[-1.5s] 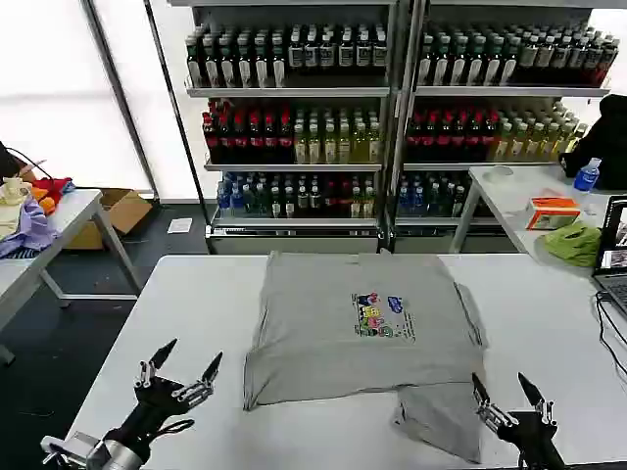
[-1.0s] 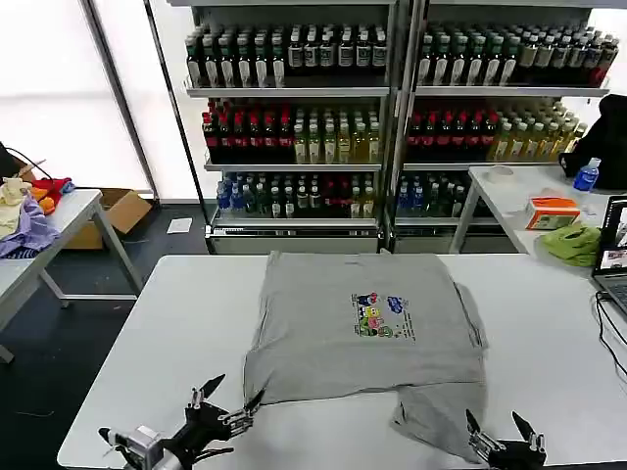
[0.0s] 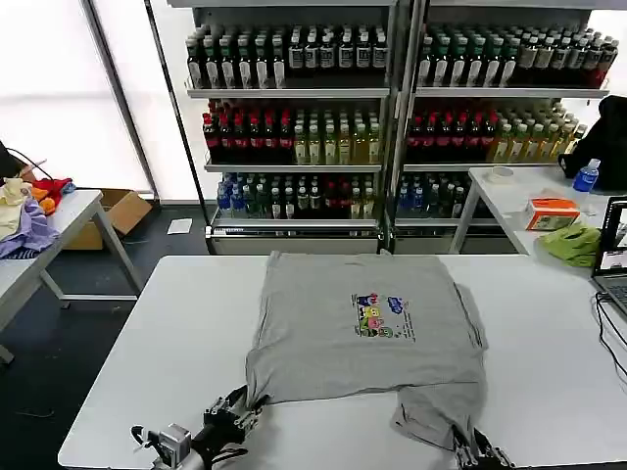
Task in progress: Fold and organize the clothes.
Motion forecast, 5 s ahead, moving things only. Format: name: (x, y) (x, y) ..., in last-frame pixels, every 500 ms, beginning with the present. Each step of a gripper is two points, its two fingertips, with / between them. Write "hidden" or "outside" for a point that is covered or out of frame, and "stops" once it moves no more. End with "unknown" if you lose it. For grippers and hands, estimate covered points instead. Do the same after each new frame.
gray printed shirt: (369, 337) (366, 338) (362, 339) (358, 336) (354, 333) (351, 328) (347, 318) stops
robot's left gripper: (258, 399)/(259, 399) (257, 399)/(258, 399) (245, 398)/(246, 399) (230, 419)/(231, 419) (229, 390)/(231, 391) (234, 339)/(235, 339) (241, 315)/(244, 316) (214, 307)/(242, 313) (217, 329)/(246, 337) (240, 350)/(252, 354) (251, 355)/(251, 355)
robot's right gripper: (459, 434)/(459, 434) (453, 429)/(453, 429) (453, 431)/(453, 431) (442, 444)/(442, 444) (443, 388)/(443, 388) (450, 330)/(450, 330) (409, 311)/(435, 311) (393, 297)/(423, 295) (418, 318)/(451, 317) (450, 347)/(450, 347) (450, 356)/(450, 356)

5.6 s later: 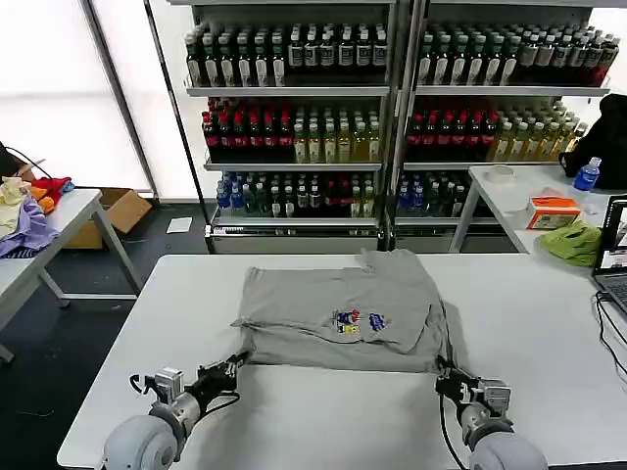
gray printed shirt: (345, 315) (336, 340) (327, 364) (326, 365) (326, 365) (326, 365) (326, 365) (326, 365) (326, 366) stops
robot's left gripper: (248, 354)/(248, 355) (227, 375)/(227, 375) (185, 413)/(219, 419) (163, 392)/(199, 400) (183, 342)/(213, 353) (205, 315)/(231, 324) (207, 312)/(232, 321) (224, 319)/(224, 319) (226, 313)/(227, 313) (222, 303)/(222, 303) (220, 300)/(221, 300)
robot's right gripper: (438, 355)/(438, 355) (438, 383)/(438, 383) (422, 410)/(459, 408) (419, 368)/(456, 363) (405, 297)/(434, 290) (391, 275)/(416, 270) (386, 280)/(397, 277) (385, 283)/(385, 283) (381, 285)/(381, 285) (384, 273)/(384, 273) (395, 275)/(395, 275)

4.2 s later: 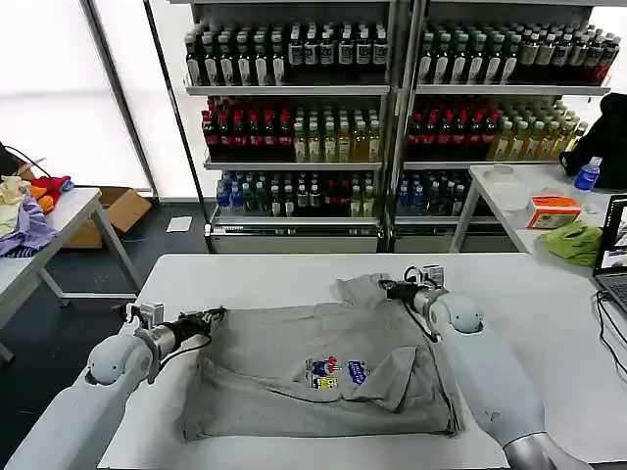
gray printed shirt: (326, 366) (326, 369) (326, 371) (326, 374) (326, 374) (326, 375) (326, 374) (326, 373) (326, 371) (321, 387) (323, 392)
robot's left gripper: (225, 311)/(225, 311) (220, 299)/(221, 299) (219, 306)/(219, 307) (211, 338)/(211, 338) (212, 342)/(213, 342) (213, 339)/(213, 339) (214, 341)/(214, 341) (213, 339)/(213, 339) (208, 334)/(208, 335) (195, 339)/(195, 339) (182, 377)/(215, 391)
robot's right gripper: (382, 282)/(382, 282) (386, 269)/(386, 269) (404, 286)/(404, 286) (407, 321)/(436, 320) (391, 302)/(419, 302) (382, 306)/(382, 306) (381, 304)/(381, 304) (384, 296)/(384, 296) (399, 294)/(399, 294) (415, 337)/(415, 337) (409, 376)/(442, 377)

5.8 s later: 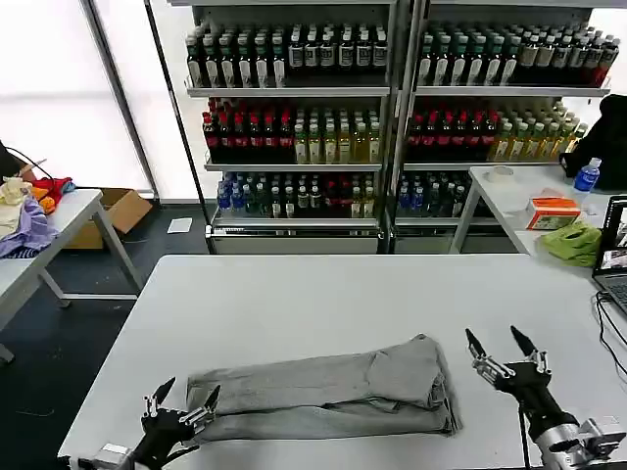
gray printed shirt: (329, 394) (329, 394) (329, 394) (325, 394) (253, 388) (209, 380) (245, 387) (252, 390) stops
robot's left gripper: (182, 380)/(219, 386) (191, 396)/(210, 395) (209, 410)/(209, 410) (210, 402)/(210, 402) (135, 366)/(136, 366) (102, 331)/(103, 331) (239, 350)/(239, 350) (279, 375)/(312, 389) (283, 363)/(318, 378) (213, 341)/(249, 349) (187, 364)/(222, 365)
robot's right gripper: (469, 327)/(508, 324) (487, 323)/(529, 320) (490, 320)/(532, 318) (491, 315)/(533, 313) (492, 311)/(534, 311) (490, 309)/(532, 309) (497, 314)/(540, 315) (500, 321)/(543, 323) (490, 323)/(533, 325) (481, 326)/(522, 327) (483, 322)/(524, 323)

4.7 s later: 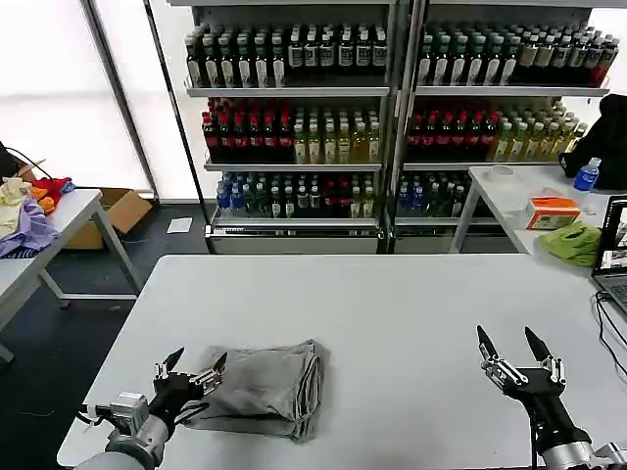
gray printed shirt: (255, 390) (256, 390) (259, 390) (256, 386) (151, 362) (178, 359) (241, 369) (291, 378) (292, 378) (293, 379) (305, 377)
robot's left gripper: (192, 349)/(228, 353) (196, 372)/(230, 372) (225, 382)/(225, 382) (221, 366)/(222, 366) (123, 338)/(124, 337) (141, 318)/(142, 318) (261, 348)/(291, 341) (310, 346)/(337, 337) (250, 313)/(276, 302) (205, 310)/(233, 298) (194, 312)/(222, 299)
robot's right gripper: (479, 324)/(520, 325) (485, 321)/(526, 322) (485, 320)/(526, 321) (487, 318)/(528, 321) (487, 313)/(527, 315) (489, 310)/(531, 312) (475, 318)/(517, 319) (427, 349)/(464, 350) (359, 363)/(391, 361) (345, 371)/(345, 371) (369, 364)/(381, 365)

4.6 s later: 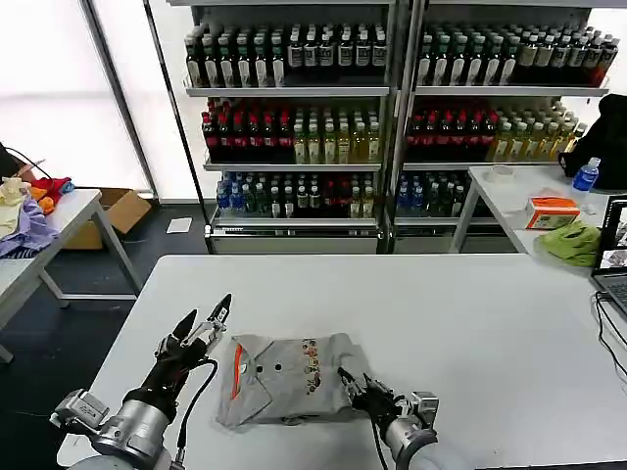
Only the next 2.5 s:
gray printed shirt: (293, 379) (309, 377) (324, 374) (340, 372) stops
robot's left gripper: (202, 311)/(230, 298) (195, 312)/(223, 298) (196, 310)/(225, 298) (192, 314)/(221, 301) (198, 313)/(226, 300) (189, 311)/(220, 303)
robot's right gripper: (344, 372)/(344, 372) (371, 361)/(400, 361) (400, 336)/(435, 332) (350, 337)/(382, 330) (351, 354)/(384, 347) (413, 306)/(450, 303)

